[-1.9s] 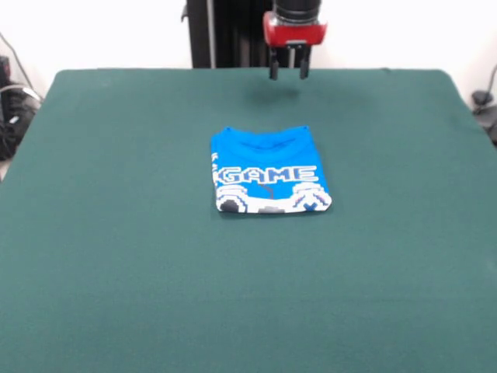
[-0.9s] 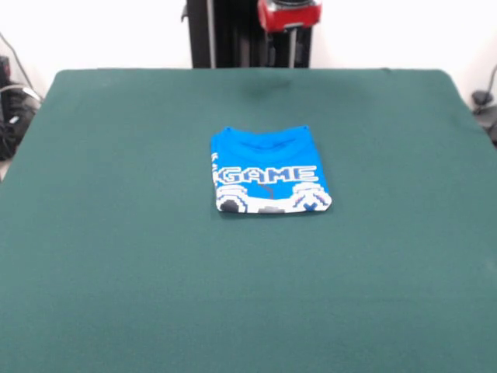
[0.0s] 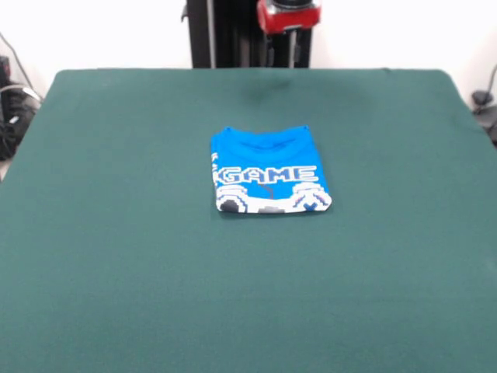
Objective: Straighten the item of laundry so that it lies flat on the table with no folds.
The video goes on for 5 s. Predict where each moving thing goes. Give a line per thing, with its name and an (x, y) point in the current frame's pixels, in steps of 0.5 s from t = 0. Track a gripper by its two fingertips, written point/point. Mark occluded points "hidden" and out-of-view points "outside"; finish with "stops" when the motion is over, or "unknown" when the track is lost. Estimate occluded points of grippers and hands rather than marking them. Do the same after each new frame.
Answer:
gripper: (296, 62)/(275, 65) (297, 75)/(276, 78) (293, 85)/(272, 89) (286, 102)/(264, 105) (285, 122)/(263, 125) (286, 131)/(264, 134) (286, 131)/(264, 134) (287, 130)/(265, 134) (297, 131)/(274, 135) (311, 130)/(288, 134) (314, 146)/(290, 151)

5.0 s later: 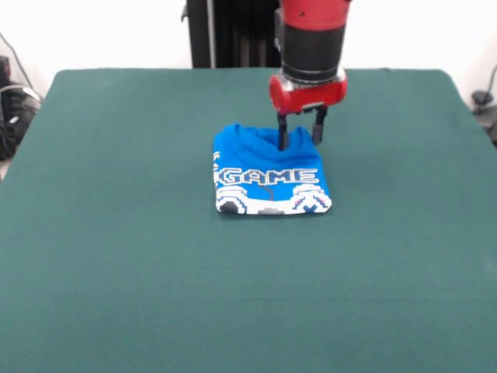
blue printed T-shirt: (270, 173) (270, 173) (269, 173) (269, 173) (267, 173) (267, 172) (267, 171) (262, 159) (254, 128) (250, 100) (250, 76)
gripper: (313, 153)/(288, 158) (311, 169)/(285, 175) (300, 171)/(274, 177) (295, 171)/(269, 176) (289, 164)/(265, 169) (277, 161)/(277, 161) (277, 153)/(277, 153) (270, 108)/(270, 108) (258, 58)/(258, 58) (257, 3)/(257, 3) outside

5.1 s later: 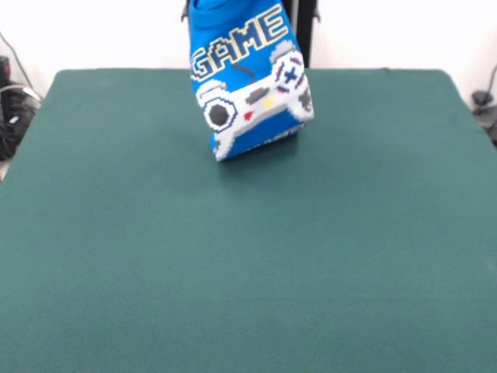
blue printed T-shirt: (250, 72) (247, 60) (252, 47) (288, 46) (310, 56) (361, 68) (405, 73) (431, 72) (413, 84) (372, 96) (337, 102)

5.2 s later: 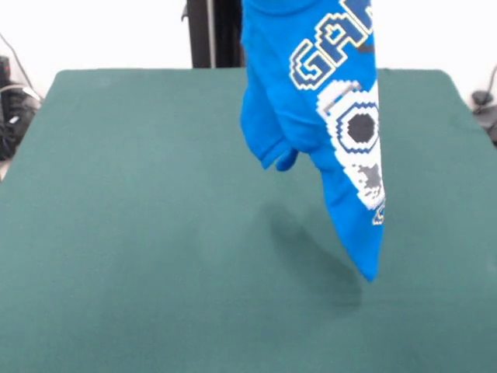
blue printed T-shirt: (322, 105) (232, 112) (140, 117) (94, 119) (86, 123) (75, 129) (76, 133) (91, 134) (83, 125) (77, 125) (72, 141)

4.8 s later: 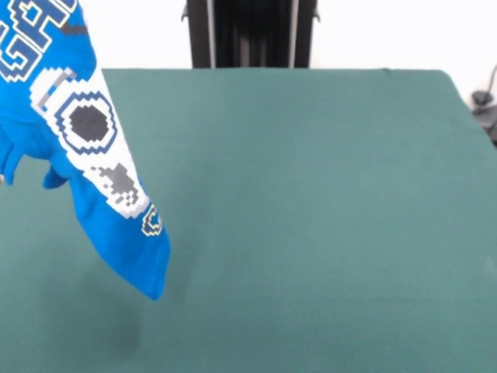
blue printed T-shirt: (68, 130) (78, 158) (114, 173) (155, 182) (177, 186) (194, 180) (228, 176) (241, 176) (248, 171) (254, 161) (256, 161)
gripper: outside outside (80, 13)/(80, 13) (134, 39)/(134, 39) (190, 43)/(190, 43) (223, 38)/(223, 38) (256, 37)/(256, 37) (285, 51)/(285, 51) (288, 60)/(288, 60) (297, 56)/(294, 56) (310, 38)/(288, 36)

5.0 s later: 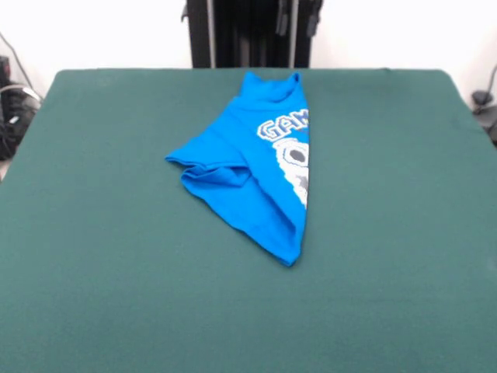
gripper: (310, 35)/(288, 34) (308, 5)/(285, 3) outside (271, 6)/(243, 1) (247, 40)/(219, 34) (237, 73)/(210, 69) (245, 94)/(219, 91) (244, 110)/(217, 108) (235, 122)/(208, 121) (224, 135)/(196, 134) (202, 145)/(174, 144)

